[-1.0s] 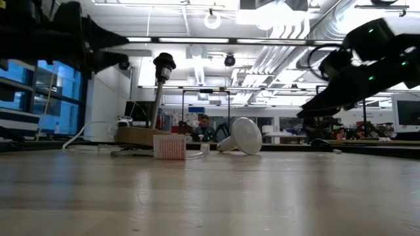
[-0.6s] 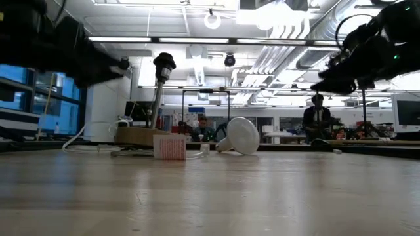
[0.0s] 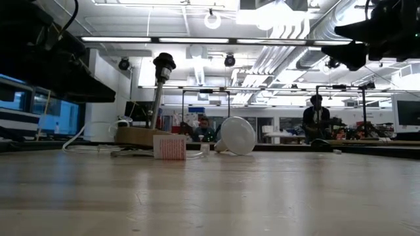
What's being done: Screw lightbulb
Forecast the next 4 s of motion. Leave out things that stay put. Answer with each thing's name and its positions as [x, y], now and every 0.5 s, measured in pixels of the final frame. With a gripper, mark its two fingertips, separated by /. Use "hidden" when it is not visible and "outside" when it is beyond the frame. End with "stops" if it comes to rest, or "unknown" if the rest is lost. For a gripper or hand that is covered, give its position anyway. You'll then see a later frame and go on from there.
robot's left gripper: [113, 96]/[113, 93] [113, 96]/[113, 92] [113, 92]/[114, 87] [110, 60]/[110, 47] [106, 56]/[90, 41] stops
robot's right gripper: [332, 33]/[320, 49] [337, 51]/[319, 65] stops

